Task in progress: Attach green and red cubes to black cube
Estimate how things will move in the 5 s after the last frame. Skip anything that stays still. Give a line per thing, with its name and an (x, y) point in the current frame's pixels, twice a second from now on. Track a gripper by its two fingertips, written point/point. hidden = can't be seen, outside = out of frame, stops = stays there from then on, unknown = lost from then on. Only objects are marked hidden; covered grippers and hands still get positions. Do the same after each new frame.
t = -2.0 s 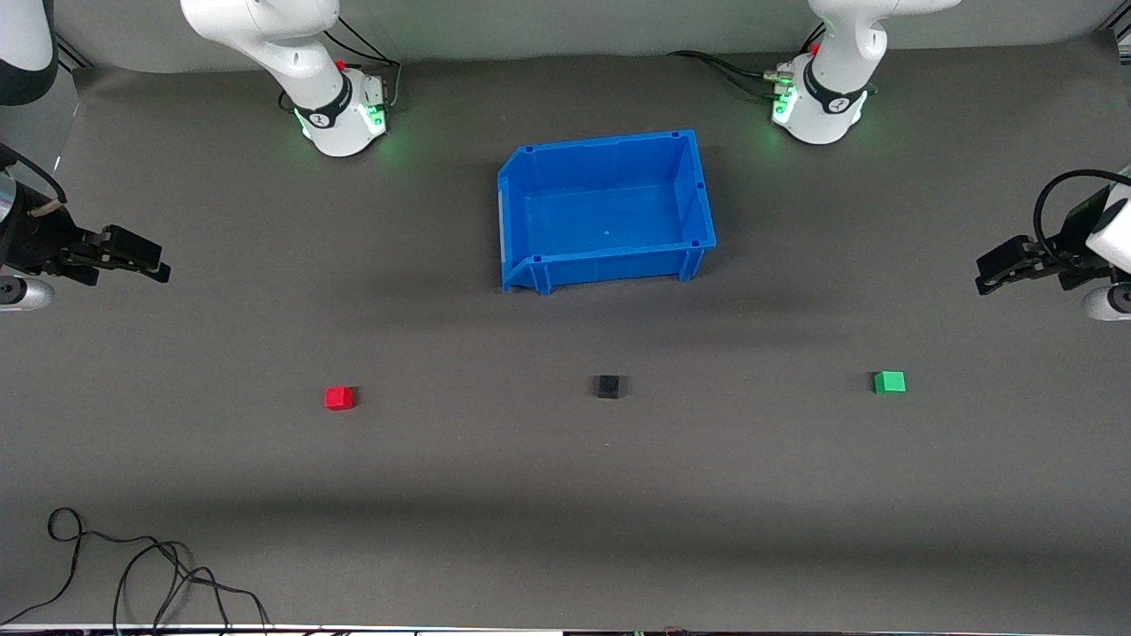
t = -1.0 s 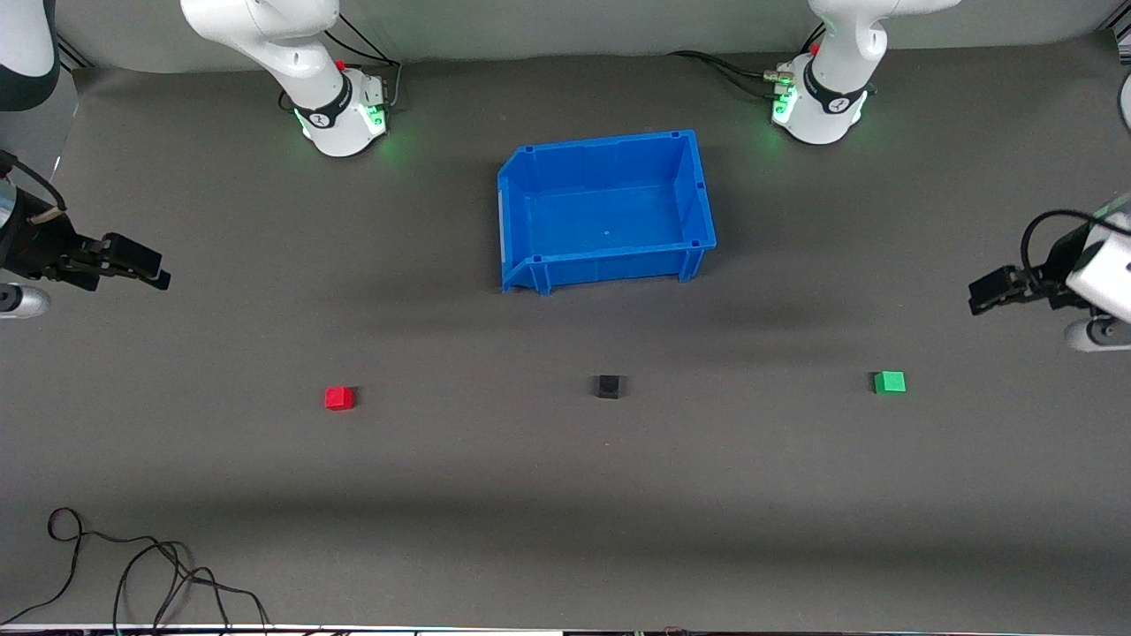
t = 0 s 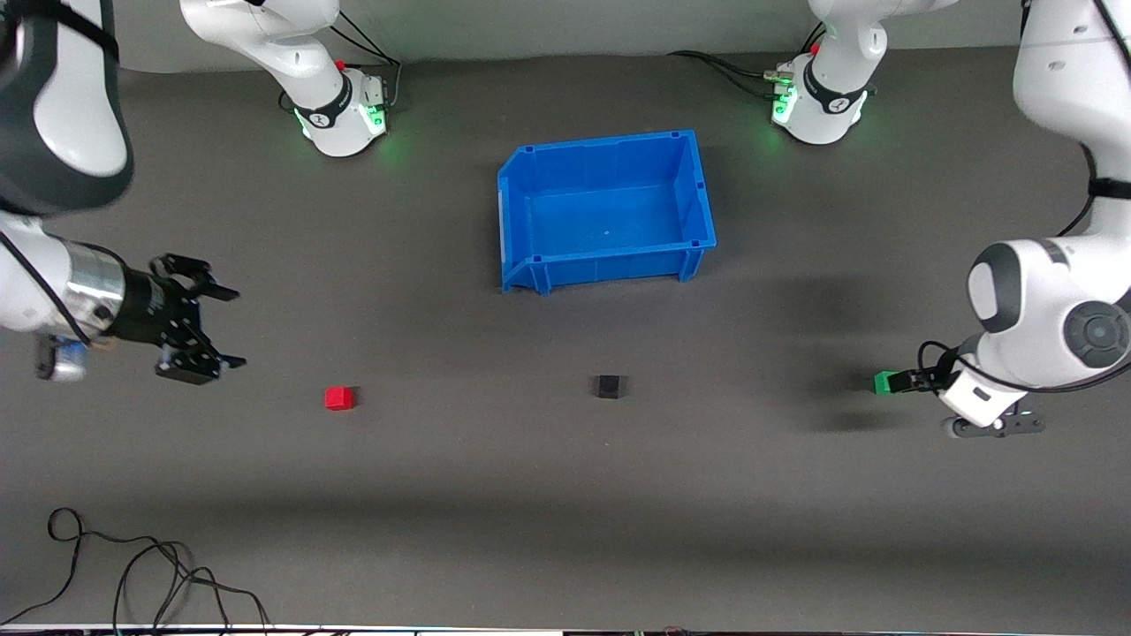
red cube: (339, 399) (339, 399) (339, 399) (339, 399) (338, 397) (337, 394) (344, 397) (417, 395) (479, 390) (534, 383) (572, 379)
green cube: (889, 382) (889, 382) (889, 382) (889, 382) (887, 385) (885, 392) (886, 406) (865, 416) (808, 417) (726, 410) (666, 404)
robot's left gripper: (896, 388)/(947, 384) (876, 390)/(926, 391) (868, 390)/(910, 392) (867, 393)/(899, 395) (877, 395)/(898, 396) (878, 403)/(898, 399) (883, 426)/(899, 412) (868, 435)/(878, 416) (804, 430)/(806, 408) (720, 421)/(721, 400) (669, 414)/(667, 394)
robot's right gripper: (234, 299)/(240, 361) (288, 352)/(286, 409) (324, 370)/(325, 419) (329, 371)/(332, 417) (332, 369)/(335, 414) (338, 383)/(339, 402) (338, 391)/(339, 410) (414, 389)/(414, 410) (498, 381)/(496, 402) (558, 371)/(555, 391) (573, 372)/(571, 391)

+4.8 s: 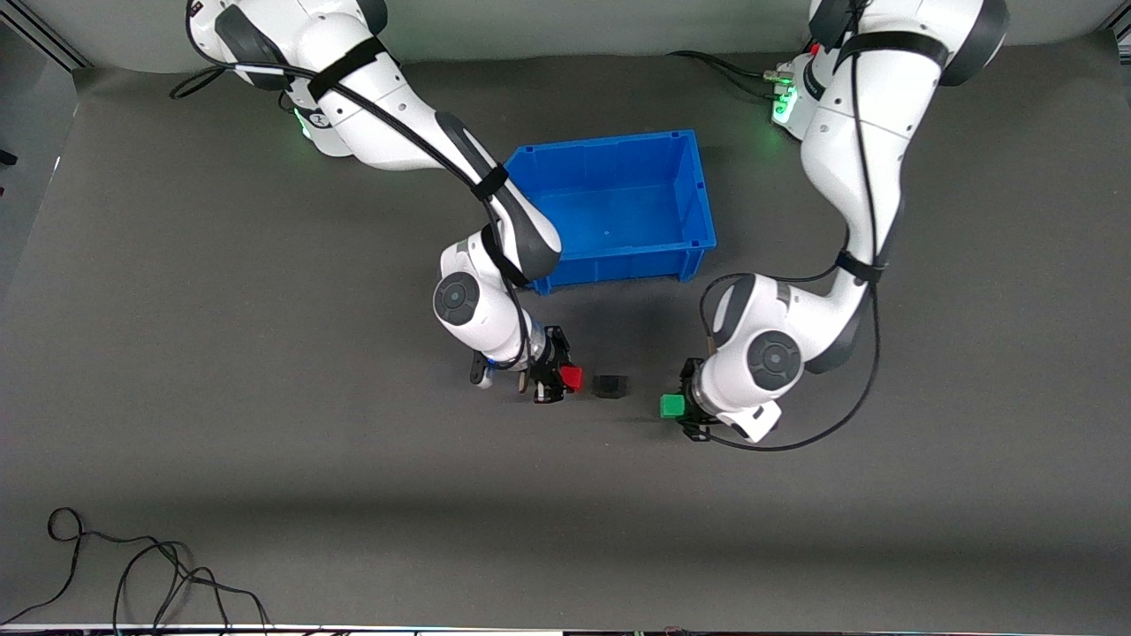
red cube: (569, 378) (576, 382) (581, 384) (586, 387) (591, 387) stops
green cube: (673, 406) (654, 401) (646, 396) (638, 392) stops
robot's left gripper: (681, 419)/(679, 398) (661, 412)/(659, 392) (647, 403)/(645, 384) (645, 402)/(643, 382) (642, 400)/(640, 380) (644, 403)/(642, 381) (673, 428)/(670, 378) (751, 415)/(767, 361) (872, 369)/(919, 331) (973, 327)/(1038, 318) (985, 299)/(1058, 295)
robot's right gripper: (571, 372)/(568, 391) (578, 375)/(575, 394) (583, 378)/(580, 397) (588, 382)/(585, 401) (593, 379)/(591, 397) (595, 372)/(591, 405) (572, 370)/(571, 418) (475, 358)/(488, 411) (352, 331)/(382, 380) (212, 308)/(256, 344) (95, 291)/(155, 302)

